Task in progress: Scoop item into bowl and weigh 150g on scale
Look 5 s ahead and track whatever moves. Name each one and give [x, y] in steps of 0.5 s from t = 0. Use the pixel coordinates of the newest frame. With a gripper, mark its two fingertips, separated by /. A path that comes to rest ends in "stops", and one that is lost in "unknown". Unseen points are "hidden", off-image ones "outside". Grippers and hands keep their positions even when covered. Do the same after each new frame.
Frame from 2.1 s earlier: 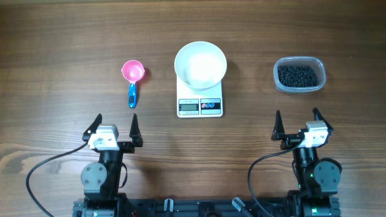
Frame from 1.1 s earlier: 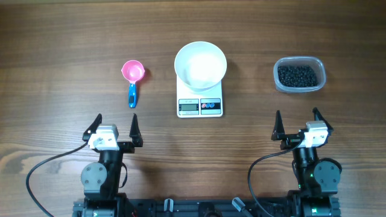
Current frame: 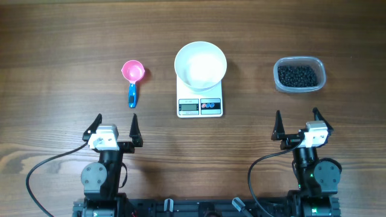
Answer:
robot's left gripper: [101, 115]/[134, 116] [101, 115]/[134, 116] [101, 115]/[134, 116] [101, 115]/[134, 116] [101, 115]/[134, 116] [101, 115]/[134, 116] [100, 115]/[134, 115] [88, 112]/[123, 109] [96, 106]/[131, 102] [142, 98]/[147, 96] [130, 102]/[156, 92]

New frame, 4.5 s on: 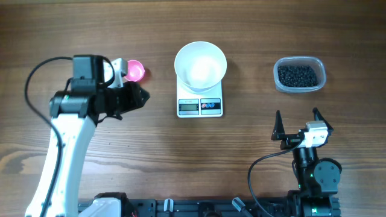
robot's left gripper: [142, 98]/[147, 96] [130, 102]/[156, 92] [128, 96]/[153, 86] [128, 92]/[135, 88] [124, 103]/[141, 95] [118, 92]/[144, 83] [124, 89]/[144, 84] [129, 91]/[141, 88] [128, 92]/[143, 88] [130, 90]/[142, 86] [134, 89]/[143, 85]
robot's right gripper: [278, 112]/[313, 109] [276, 112]/[310, 108] [273, 107]/[306, 96] [252, 83]/[268, 85] [219, 99]/[235, 101] [208, 107]/[229, 107] stops

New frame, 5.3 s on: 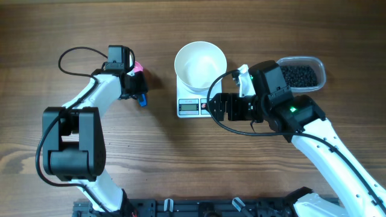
pink scoop with blue handle: [135, 80] [136, 80] [144, 67] [160, 58] [178, 52] [189, 51] [189, 51] [193, 51] [215, 42] [249, 40] [285, 55]
robot's left gripper: [134, 88]/[142, 86] [137, 88]/[141, 86] [149, 73]/[149, 73] [156, 54]/[156, 54] [186, 65]/[186, 65] [192, 64]/[192, 64] [192, 62]/[192, 62] [191, 64]/[191, 59] [159, 55]/[161, 41] [147, 76]/[160, 62] [136, 87]/[153, 71]
robot's right gripper: [207, 107]/[231, 107] [207, 109]/[231, 108] [193, 113]/[208, 104] [181, 99]/[187, 91] [177, 87]/[179, 86] [177, 79]/[179, 80] [177, 76]/[179, 77] [179, 80]/[179, 80] [209, 67]/[210, 67] [232, 66]/[232, 66] [292, 78]/[294, 78]

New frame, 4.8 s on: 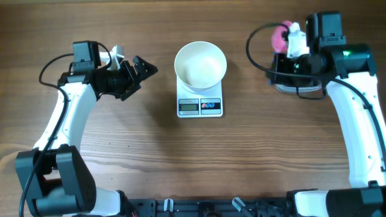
pink scoop with blue handle: [279, 47] [294, 66] [302, 75] [305, 80] [306, 84] stops
robot's right gripper: [269, 74]/[271, 74] [299, 86]/[300, 86] [305, 93]/[307, 93] [293, 95]/[304, 94] [304, 81]/[323, 82] [331, 68]/[362, 86] [312, 102]/[319, 128] [303, 97]/[312, 117] [299, 93]/[310, 106] [298, 89]/[314, 102] [293, 96]/[303, 103]

